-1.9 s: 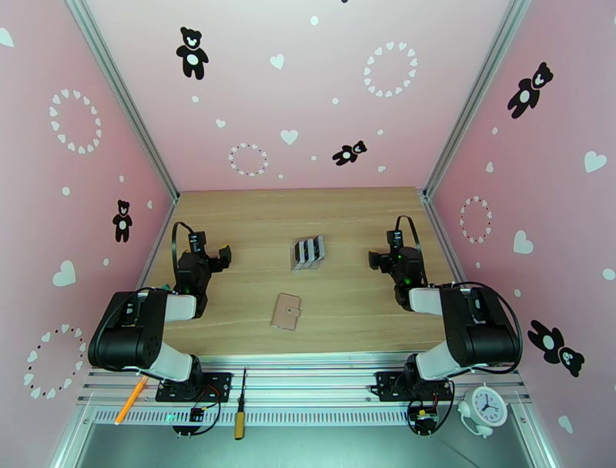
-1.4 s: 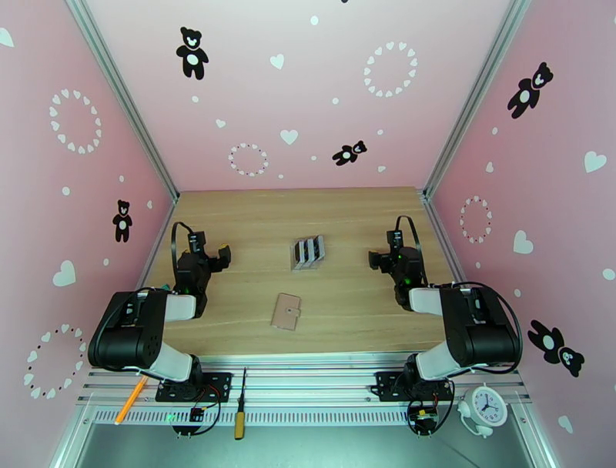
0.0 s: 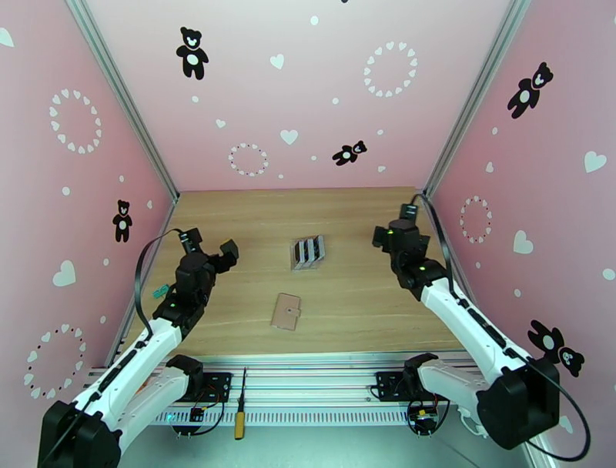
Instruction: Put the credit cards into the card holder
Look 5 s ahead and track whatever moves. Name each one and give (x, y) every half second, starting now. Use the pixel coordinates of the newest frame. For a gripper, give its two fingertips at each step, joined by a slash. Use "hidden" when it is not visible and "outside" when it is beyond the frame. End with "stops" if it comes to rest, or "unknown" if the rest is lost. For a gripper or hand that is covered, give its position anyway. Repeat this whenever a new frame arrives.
tan leather card holder: (286, 312) (286, 312) (286, 312) (286, 312) (298, 308) stops
left gripper: (232, 242)/(237, 254) (251, 272)/(253, 284) (268, 298)/(268, 311) (276, 310)/(275, 324) (291, 305)/(290, 319) (287, 305)/(286, 318) (283, 304)/(283, 317) (279, 303)/(279, 317) (279, 303)/(279, 317) (280, 303)/(280, 316) (283, 299)/(282, 312)
right gripper: (376, 229)/(373, 244) (335, 259)/(337, 274) (300, 284)/(306, 299) (293, 293)/(298, 307) (292, 297)/(297, 309) (291, 300)/(297, 311) (290, 303)/(297, 314) stops

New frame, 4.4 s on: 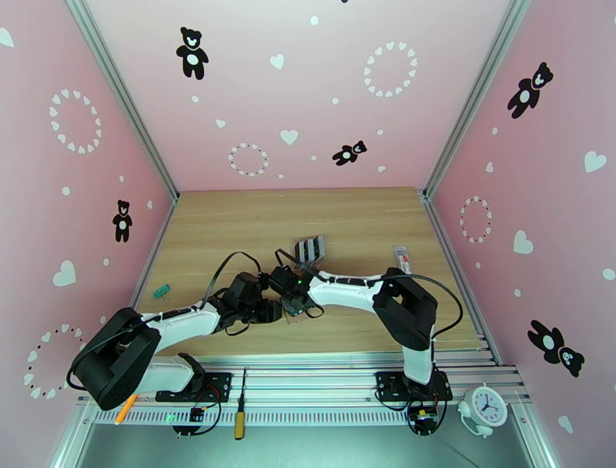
left gripper: (279, 303)/(279, 317) (282, 300)/(282, 313) (286, 295)/(285, 307) stops
right gripper: (288, 307)/(294, 315) (289, 307)/(294, 314) (293, 305)/(298, 312) (302, 299)/(306, 307) (314, 299)/(317, 308) (317, 300)/(320, 307) (320, 302)/(323, 309) (319, 298)/(323, 306) (304, 287)/(308, 300) (296, 291)/(299, 303) (296, 292)/(299, 303)

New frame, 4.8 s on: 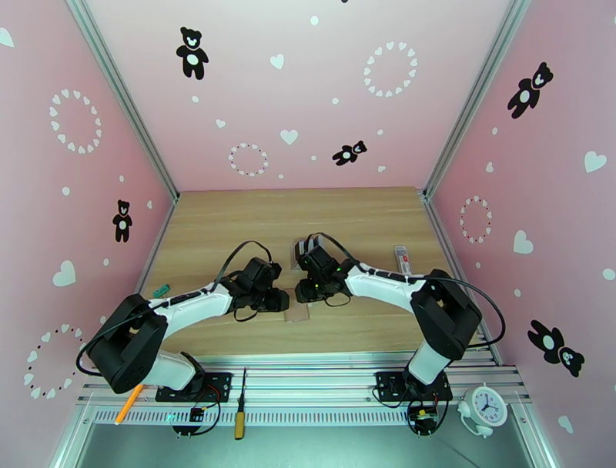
left gripper: (287, 295)/(287, 307) (287, 297)/(287, 309) (287, 298)/(287, 309) (287, 298)/(287, 309) (287, 298)/(287, 309) (286, 294)/(286, 306) (281, 293)/(281, 306) (273, 299)/(273, 313) (269, 304)/(269, 317) stops
right gripper: (296, 291)/(299, 301) (296, 294)/(299, 305) (296, 295)/(299, 307) (295, 296)/(298, 307) (294, 295)/(297, 306) (292, 292)/(294, 303) (289, 290)/(291, 300) (284, 286)/(286, 297) (278, 284)/(280, 294) (287, 287)/(289, 297) (288, 290)/(290, 299)

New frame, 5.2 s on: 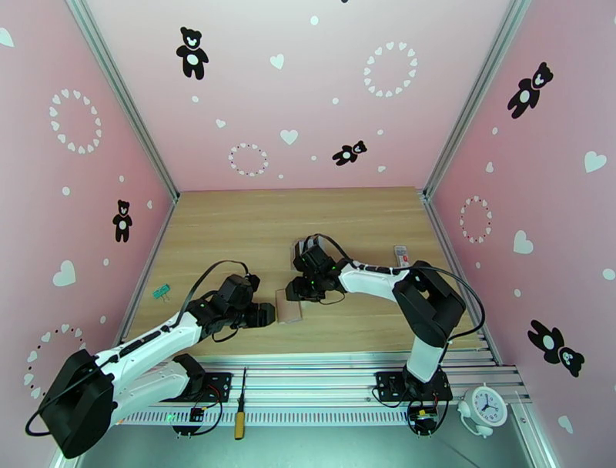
tan leather card holder: (289, 306) (288, 306) (287, 307) (284, 309) (282, 309) (281, 310) (277, 310) (281, 304) (290, 295) stops
left gripper: (273, 306)/(273, 320) (274, 306)/(274, 320) (275, 306)/(275, 320) (274, 305)/(274, 318) (272, 306)/(272, 319) (270, 307)/(270, 320) (267, 308)/(267, 320) (272, 302)/(272, 313) (282, 292)/(281, 304) (280, 291)/(279, 301) (277, 292)/(275, 299)
right gripper: (287, 290)/(289, 299) (281, 287)/(283, 297) (275, 286)/(278, 297) (270, 288)/(272, 298) (267, 288)/(269, 297) (265, 287)/(267, 297) (271, 291)/(273, 300) (283, 289)/(285, 298) (297, 283)/(299, 292) stops

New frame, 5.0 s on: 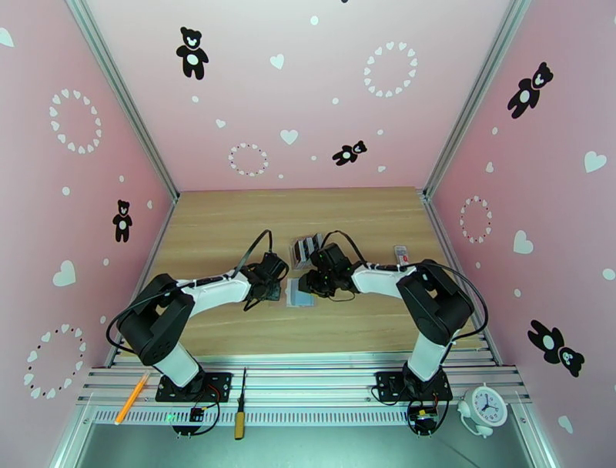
left gripper: (277, 292)/(275, 299) (277, 292)/(275, 299) (277, 292)/(275, 299) (280, 287)/(278, 295) (285, 283)/(284, 295) (288, 290)/(286, 304) (291, 294)/(289, 307) (293, 294)/(291, 306) (293, 294)/(291, 307) (291, 294)/(289, 307) (287, 294)/(285, 306)
right gripper: (299, 281)/(301, 291) (299, 274)/(300, 284) (298, 276)/(300, 284) (294, 278)/(296, 288) (291, 279)/(293, 288) (290, 279)/(292, 288) (290, 279)/(292, 288) (289, 278)/(291, 287) (287, 278)/(289, 286) (286, 274)/(288, 283) (285, 270)/(287, 279)

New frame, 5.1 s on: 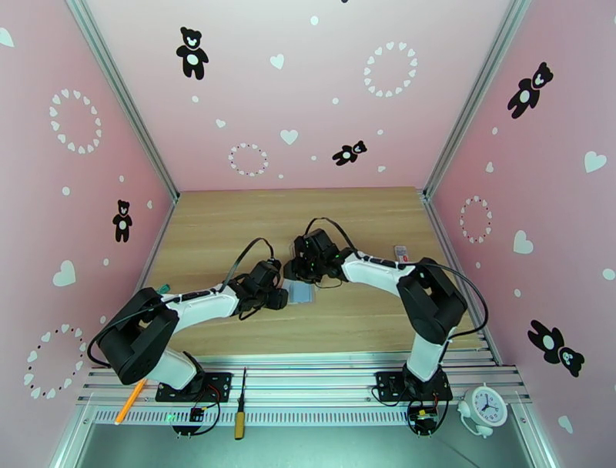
left gripper: (286, 294)/(284, 305) (283, 292)/(281, 302) (280, 290)/(278, 298) (279, 289)/(277, 297) (285, 271)/(283, 281) (289, 248)/(289, 260) (294, 241)/(294, 254) stops
right gripper: (285, 269)/(287, 278) (288, 273)/(290, 282) (292, 277)/(294, 286) (295, 280)/(297, 289) (292, 273)/(295, 283) (303, 245)/(306, 257) (312, 236)/(316, 248) (312, 238)/(317, 249) (305, 244)/(310, 253) stops

